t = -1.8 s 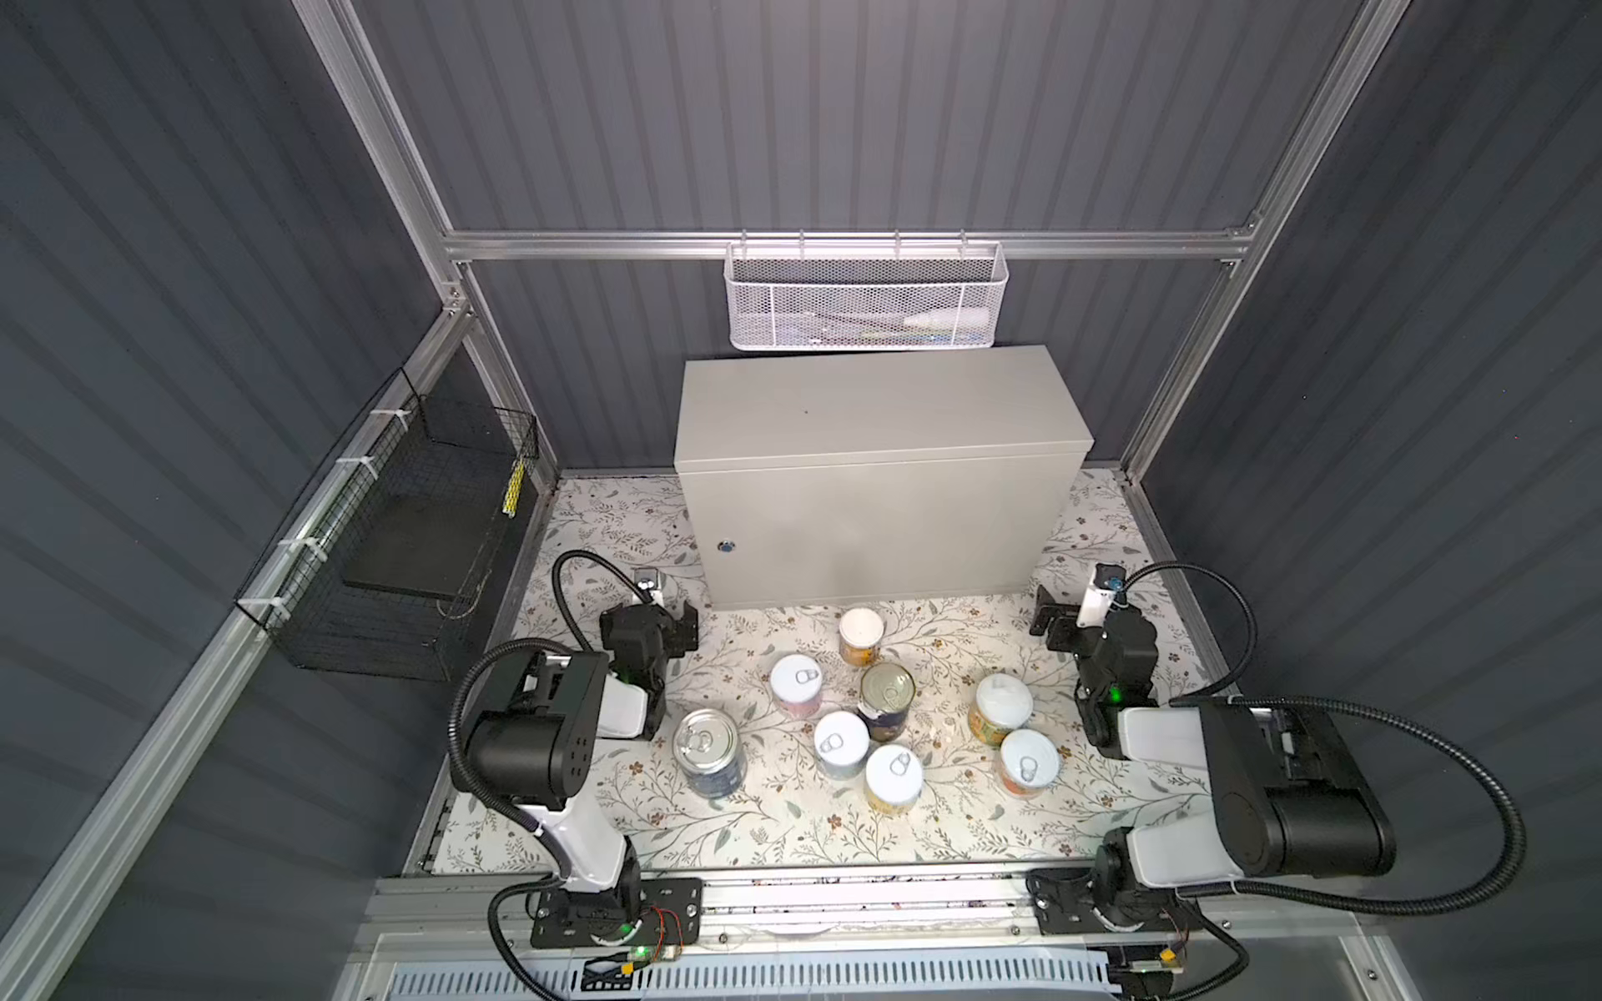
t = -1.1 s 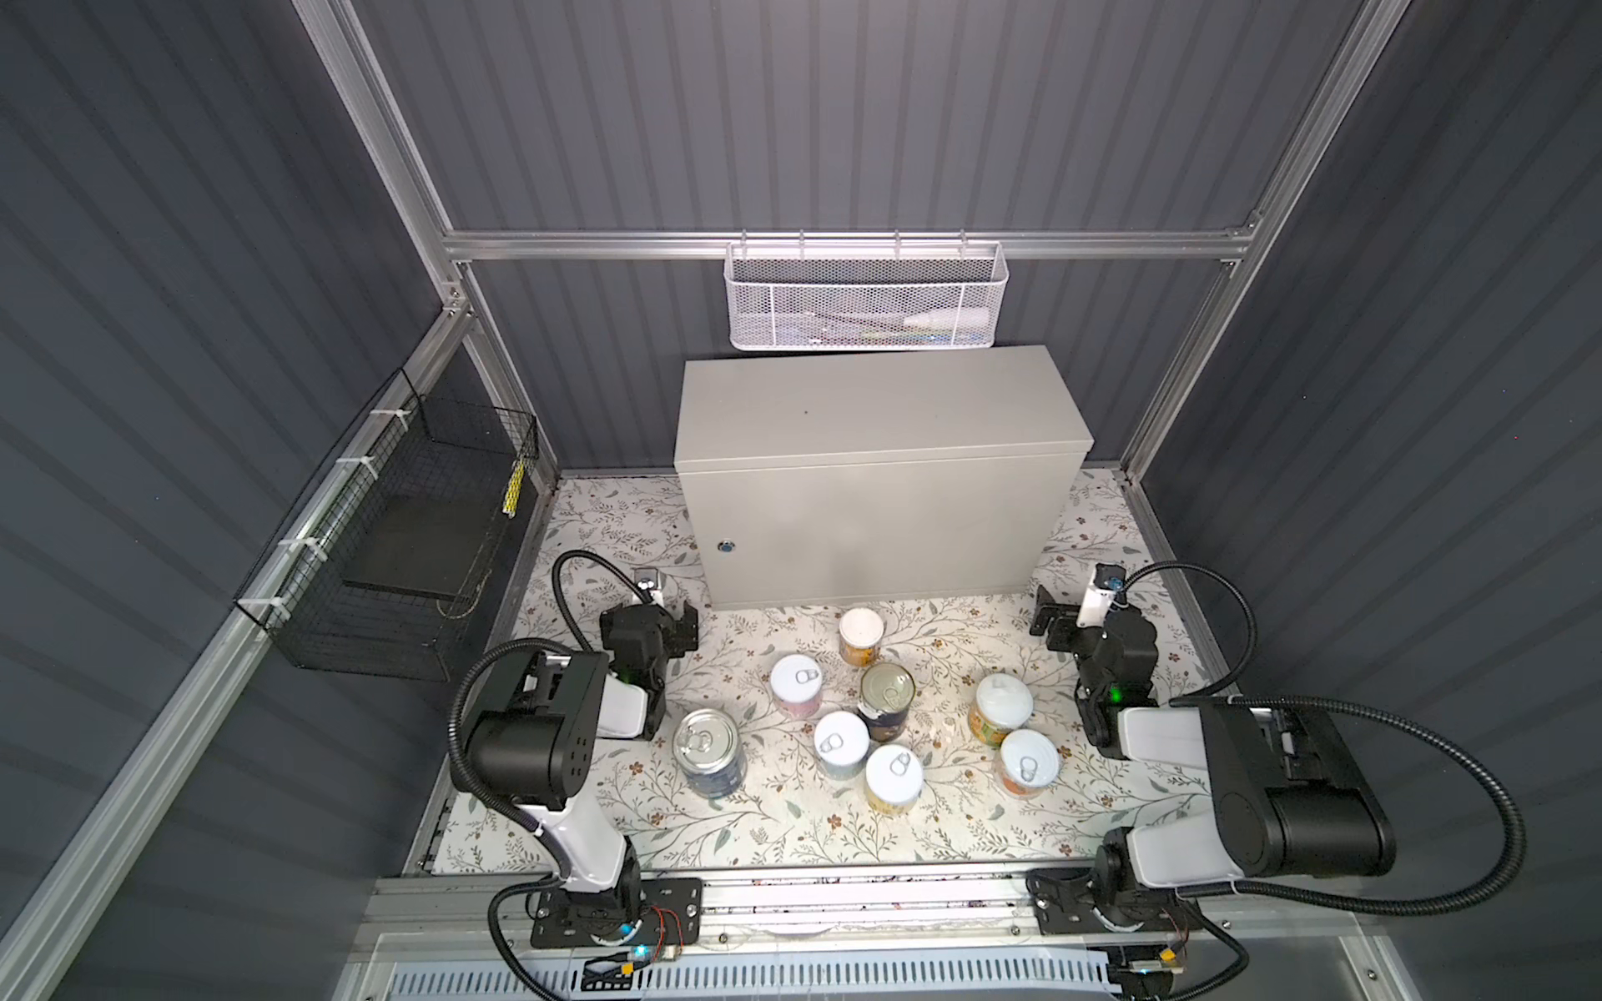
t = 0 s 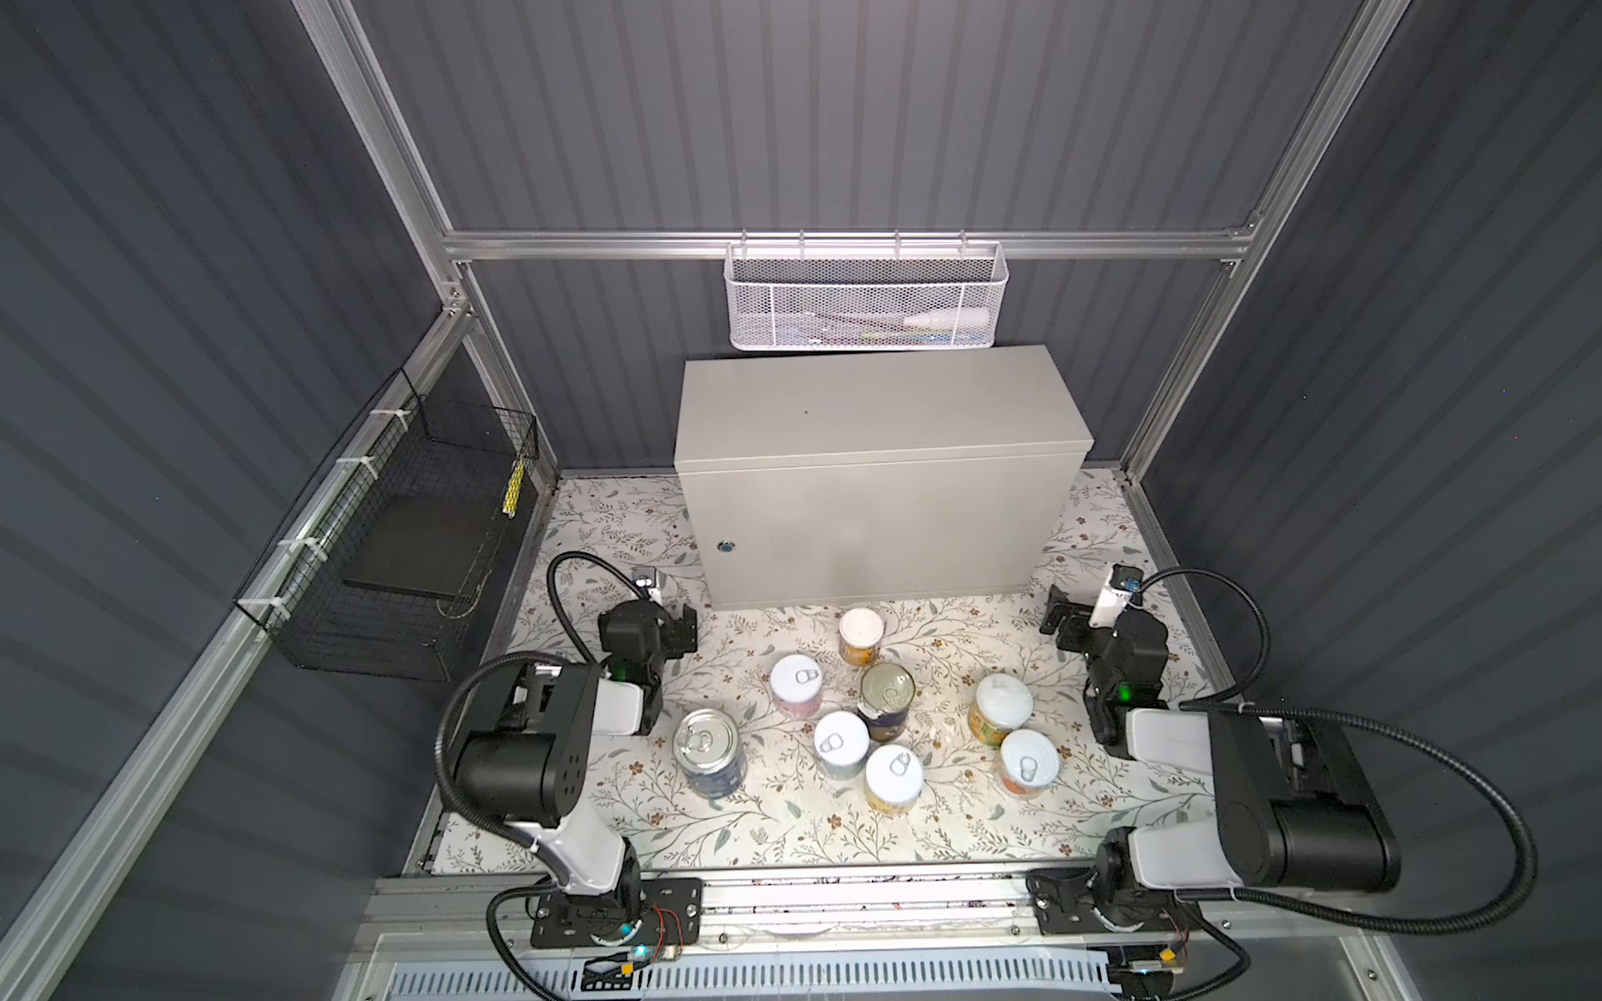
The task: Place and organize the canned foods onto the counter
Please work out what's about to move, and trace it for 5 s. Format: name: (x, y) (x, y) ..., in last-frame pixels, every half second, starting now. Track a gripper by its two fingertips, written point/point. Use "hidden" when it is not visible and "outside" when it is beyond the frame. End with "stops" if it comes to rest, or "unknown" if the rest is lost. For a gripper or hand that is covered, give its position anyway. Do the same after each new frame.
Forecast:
dark navy can: (884, 698) (884, 698) (884, 698) (884, 698) (884, 698) (884, 698) (884, 698) (884, 698) (888, 694) (900, 686) (916, 675)
robot's left gripper: (624, 609)/(683, 607) (629, 576)/(693, 571) (635, 593)/(704, 587) (643, 600)/(711, 596) (645, 605)/(713, 601) (648, 606)/(715, 602) (649, 606)/(717, 603) (651, 607)/(718, 603) (663, 607)/(730, 606) (706, 603)/(771, 615) (766, 640)/(825, 675)
robot's right gripper: (1057, 584)/(1118, 591) (1094, 553)/(1159, 571) (1052, 579)/(1108, 593) (938, 675)/(994, 664) (874, 695)/(931, 675) (862, 699)/(917, 680) (859, 692)/(907, 676) (861, 688)/(906, 674) (865, 678)/(910, 667) (887, 666)/(932, 660) (907, 656)/(951, 651)

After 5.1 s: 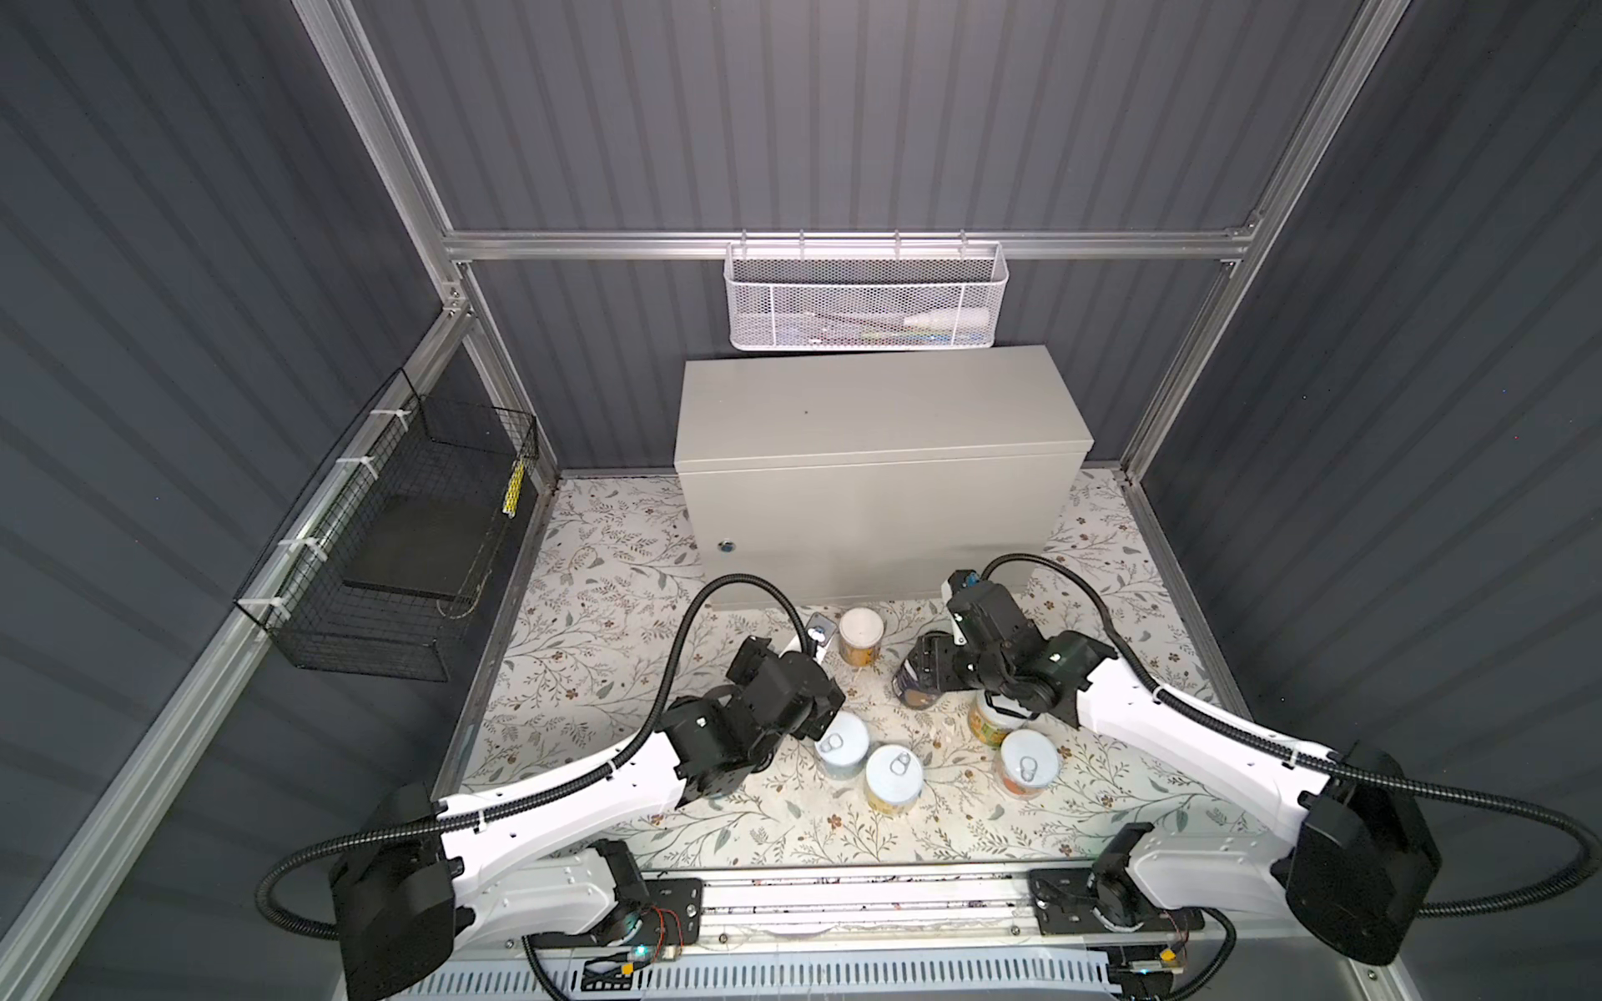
dark navy can: (919, 673) (925, 667) (931, 669) (933, 671) (932, 671) (931, 666) (929, 663) (916, 656) (914, 636) (944, 561) (931, 430)
robot's left gripper: (770, 643)/(828, 680) (817, 654)/(868, 702) (877, 667)/(917, 725) (903, 666)/(937, 723) (909, 661)/(938, 710) (906, 650)/(937, 697) (910, 647)/(940, 693) (890, 646)/(922, 689) (881, 624)/(915, 669) (911, 549)/(952, 593) (897, 425)/(947, 464)
robot's right gripper: (911, 653)/(955, 649) (920, 642)/(962, 641) (919, 657)/(958, 651) (914, 664)/(947, 659) (919, 658)/(947, 660) (923, 649)/(947, 653) (927, 645)/(951, 651) (936, 635)/(974, 646) (982, 617)/(1030, 627) (1017, 625)/(1074, 633) (1010, 650)/(1066, 656)

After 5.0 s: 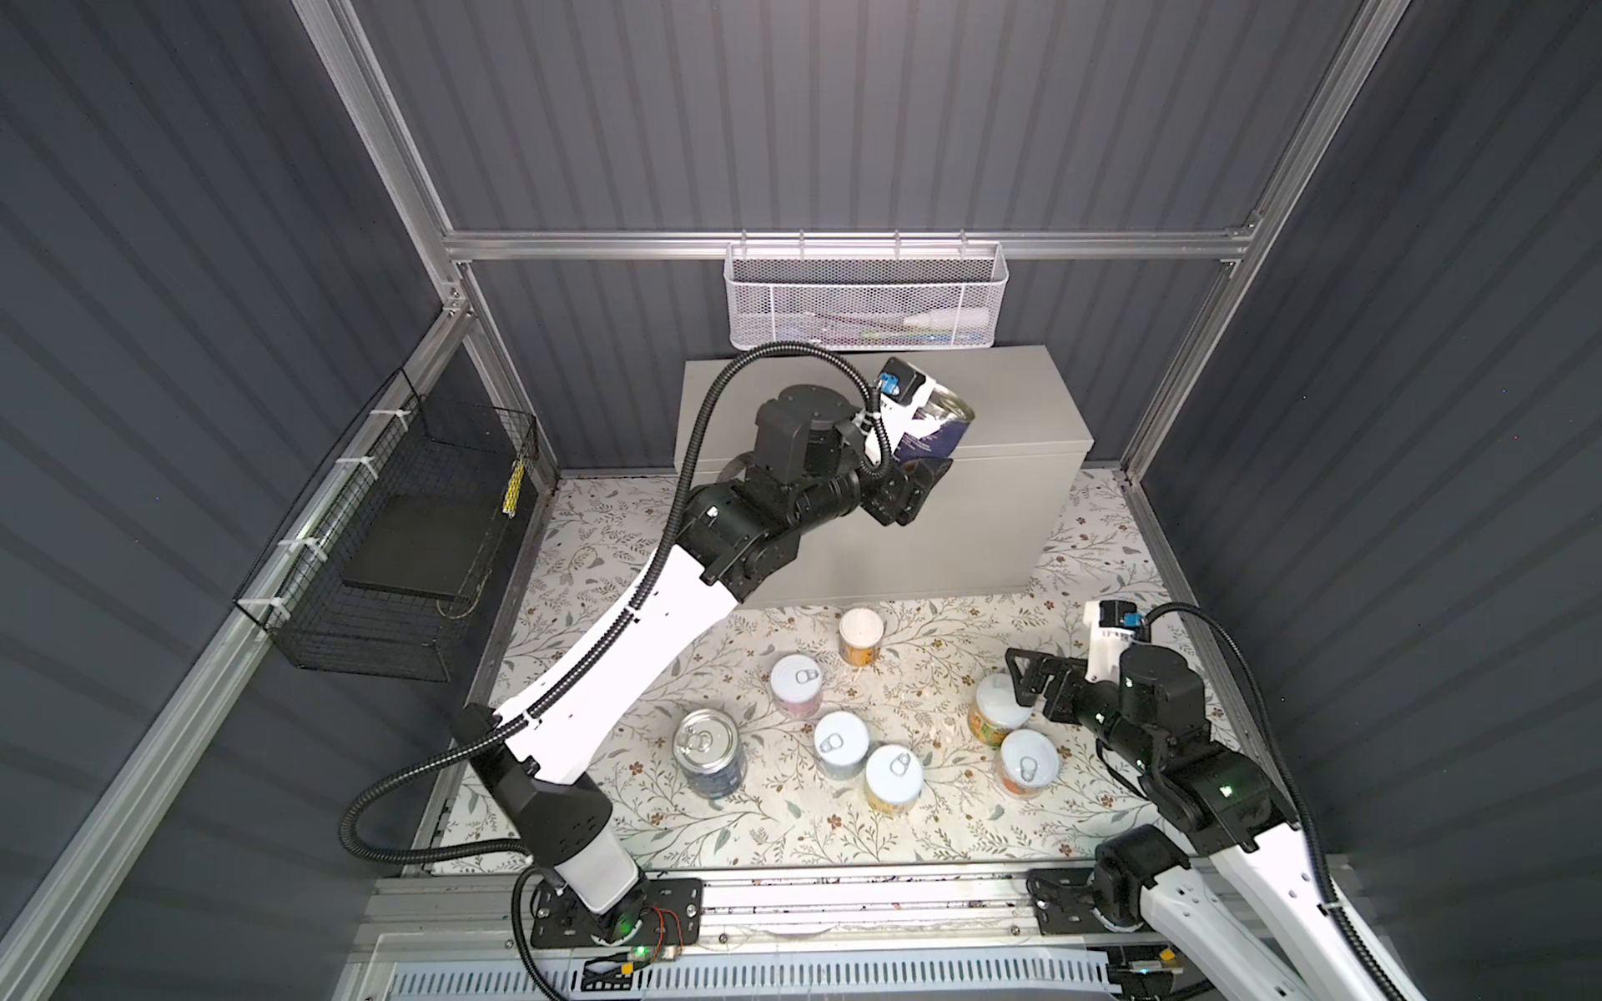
dark navy can: (931, 430) (810, 370) (749, 344) (742, 349) (737, 354) stops
robot's left gripper: (897, 425)/(947, 464) (775, 357)/(826, 371) (717, 341)/(765, 346) (719, 346)/(770, 352) (706, 357)/(767, 361) (683, 365)/(750, 364) (698, 405)/(771, 405) (643, 498)/(717, 490) (593, 566)/(665, 547) (601, 591)/(675, 579) (569, 600)/(645, 583)
robot's right gripper: (1010, 650)/(1066, 656) (1012, 655)/(1068, 659) (1002, 653)/(1057, 657) (1001, 654)/(1056, 657) (1000, 654)/(1055, 656) (1000, 653)/(1055, 657) (996, 657)/(1050, 661) (962, 664)/(1009, 658) (848, 710)/(895, 677) (759, 740)/(803, 699) (702, 766)/(748, 716)

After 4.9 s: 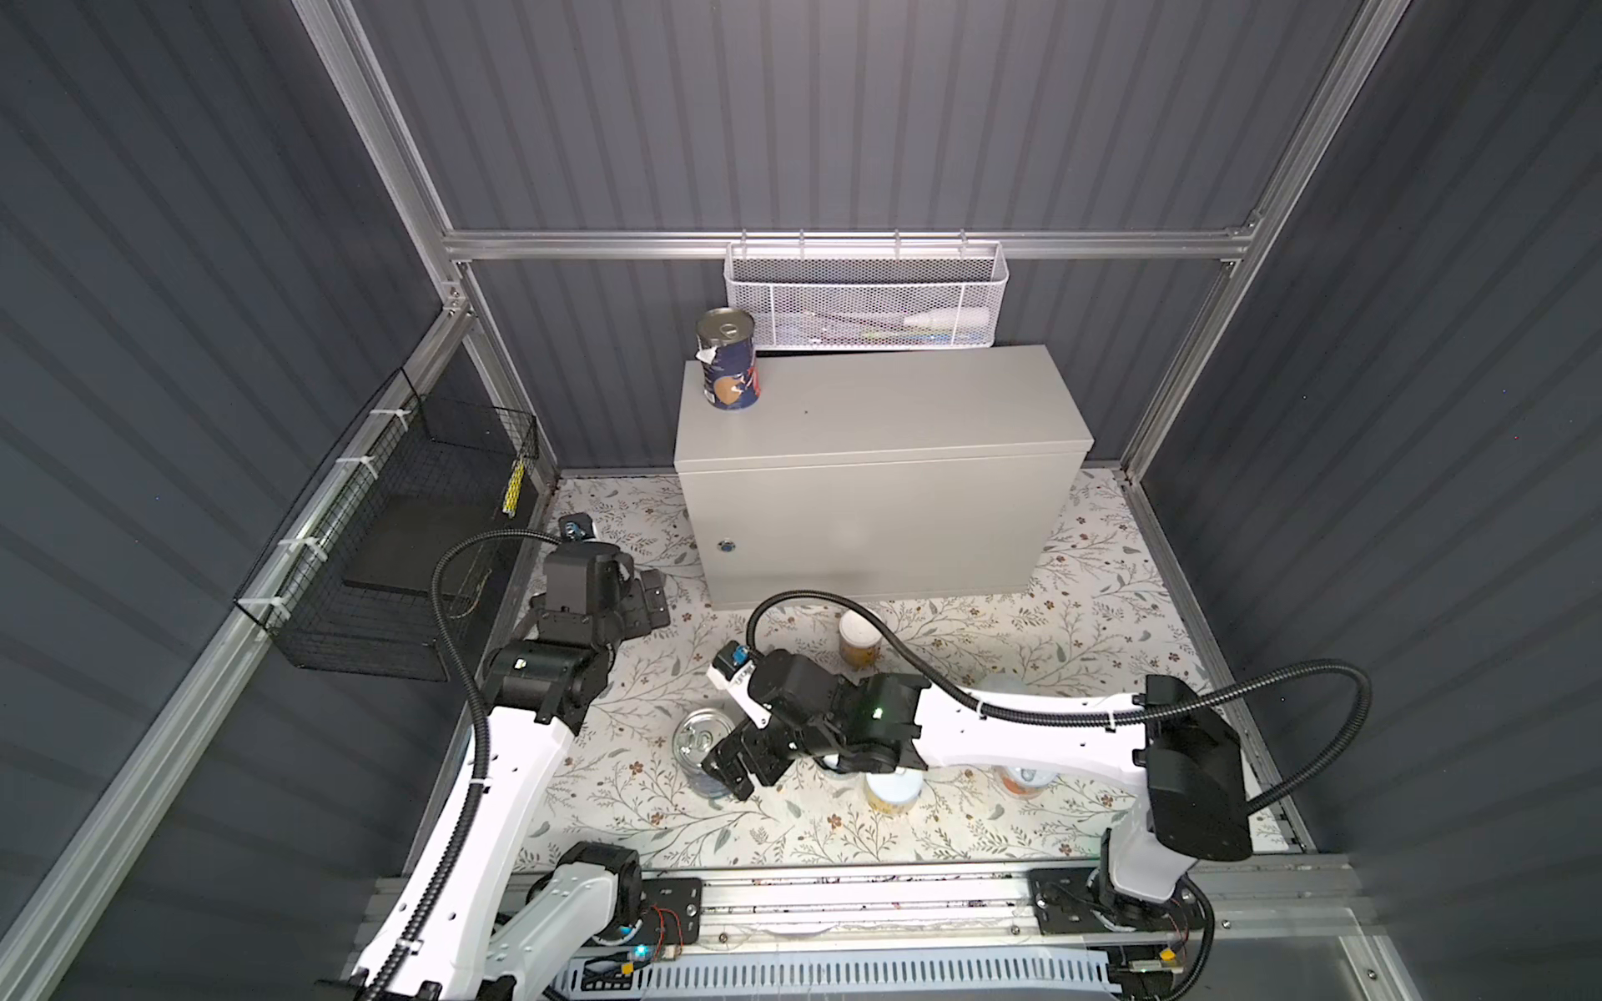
large blue-label can: (708, 753) (708, 753) (708, 753) (708, 753) (708, 753) (709, 750) (720, 737) (745, 719) (772, 690) (807, 666) (866, 656)
robot's left gripper: (574, 600)/(649, 584) (562, 602)/(639, 583) (558, 604)/(636, 585) (557, 604)/(635, 585) (557, 604)/(635, 585) (559, 605)/(636, 586) (560, 605)/(637, 586) (565, 605)/(641, 588) (568, 604)/(643, 587) (583, 599)/(658, 587) (637, 585)/(705, 584)
robot's right gripper: (704, 765)/(749, 716) (691, 780)/(737, 727) (689, 777)/(735, 724) (684, 776)/(728, 723) (686, 772)/(726, 725) (688, 767)/(728, 721) (699, 753)/(740, 710) (721, 732)/(762, 694) (732, 704)/(774, 668) (787, 667)/(831, 638) (850, 659)/(895, 633)

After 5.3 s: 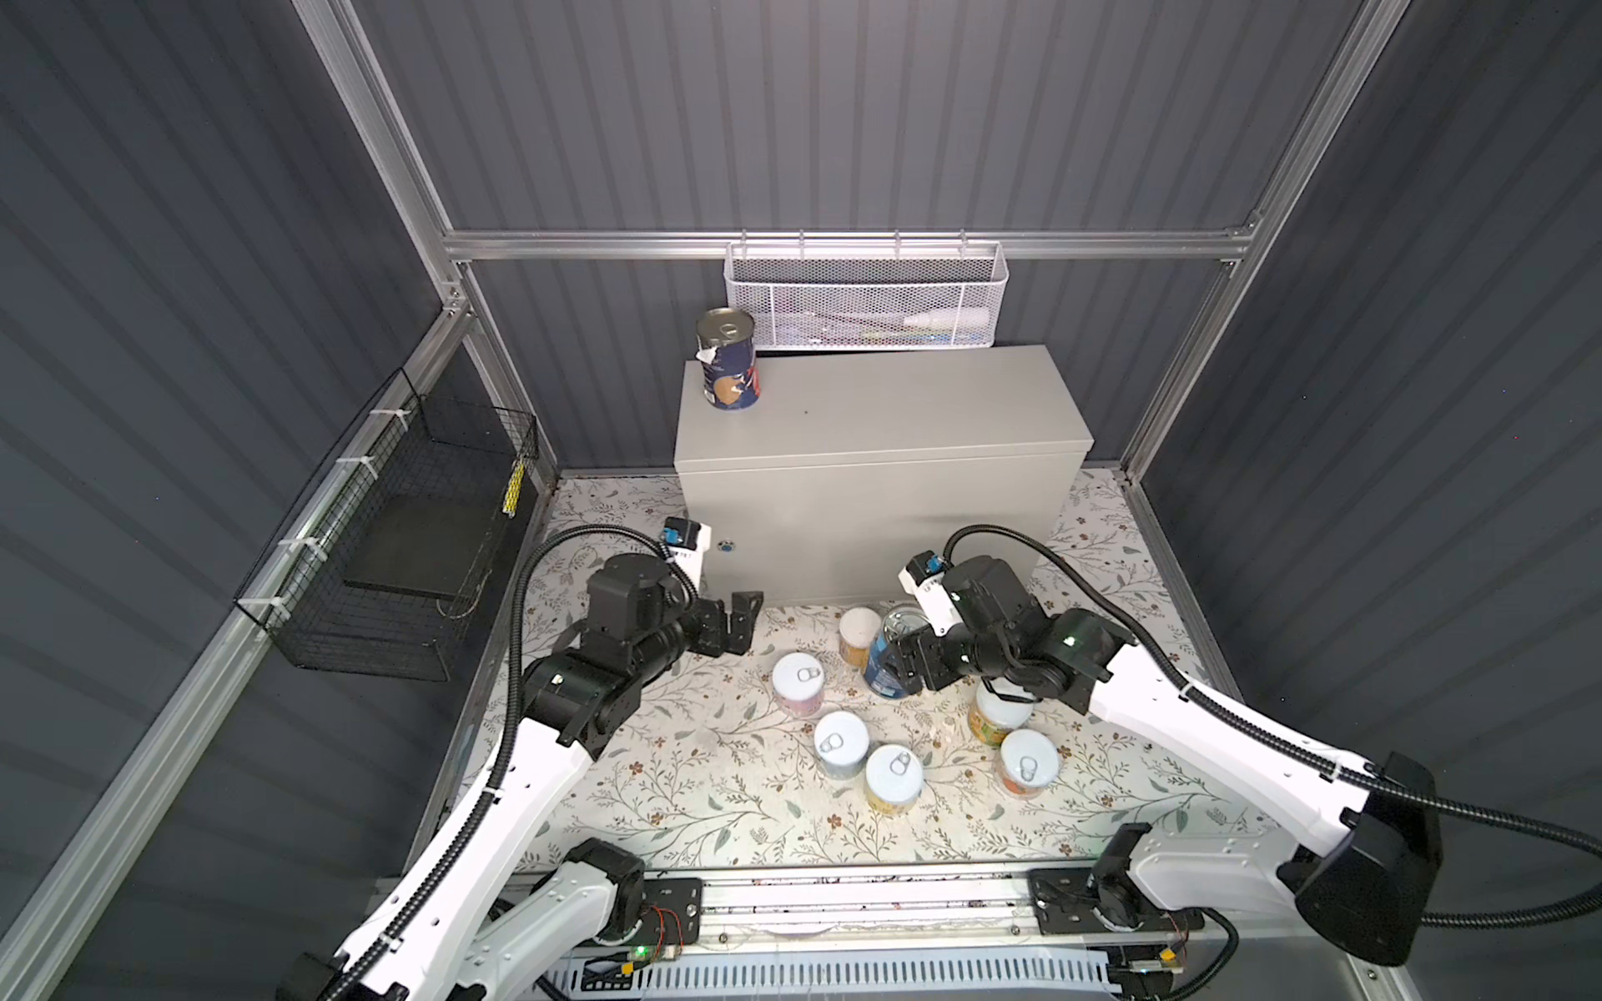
large blue-label can: (896, 653) (923, 672) (931, 676) (931, 676) (933, 671) (939, 664) (941, 660) (941, 658) stops
robot's left gripper: (692, 584)/(757, 596) (809, 588)/(871, 629) (846, 603)/(904, 653) (884, 627)/(936, 684) (886, 633)/(935, 692) (887, 642)/(934, 702) (903, 648)/(945, 710) (912, 641)/(954, 703) (912, 634)/(954, 695) stops
robot's right gripper: (878, 656)/(924, 631) (909, 677)/(953, 654) (921, 675)/(963, 657) (913, 671)/(953, 660) (920, 663)/(959, 655) (930, 656)/(967, 650) (935, 649)/(967, 645) stops

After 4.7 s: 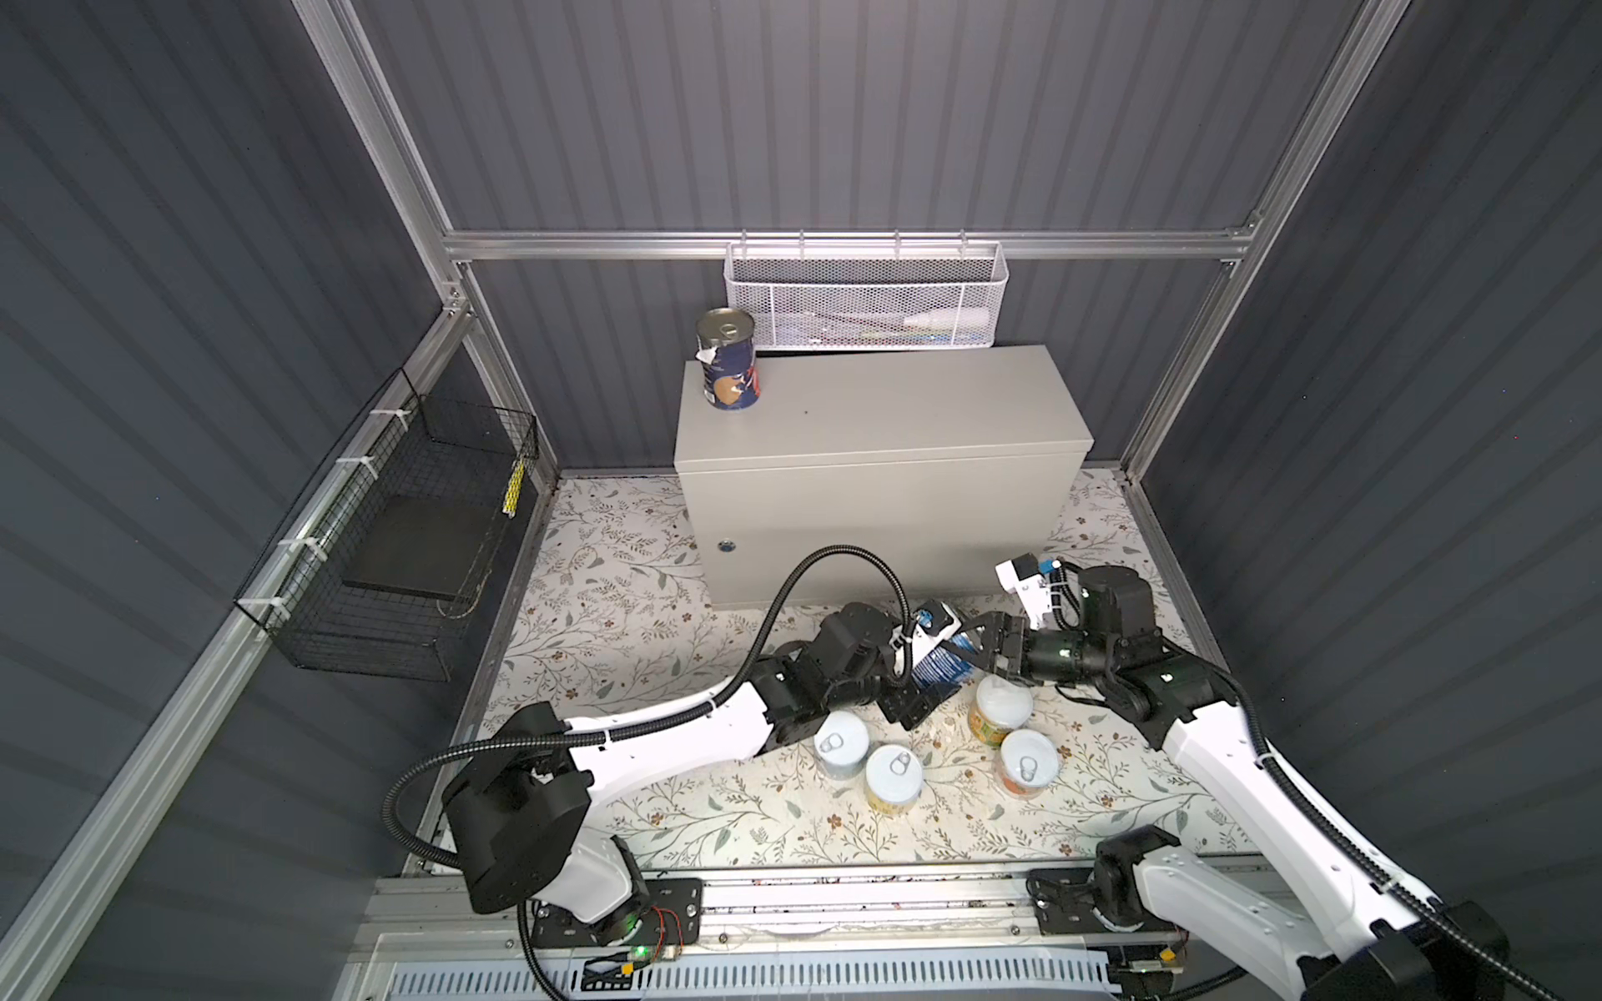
large blue-label can: (939, 648) (931, 646) (905, 633) (879, 621) (881, 572) (891, 514) (859, 418) (778, 388) (746, 395) (733, 395) (729, 397)
robot's left gripper: (919, 634)/(955, 685) (913, 633)/(950, 681) (891, 636)/(933, 680) (845, 614)/(896, 649) (840, 603)/(894, 638) (871, 534)/(929, 576) (817, 416)/(883, 448) (740, 387)/(805, 406) (704, 399)/(768, 408) stops
robot's right gripper: (939, 639)/(962, 646) (939, 635)/(966, 639) (943, 620)/(977, 620) (974, 612)/(1024, 615) (975, 612)/(1024, 615) (982, 626)/(1031, 627) (984, 637)/(1030, 631) (984, 641)/(1030, 635) stops

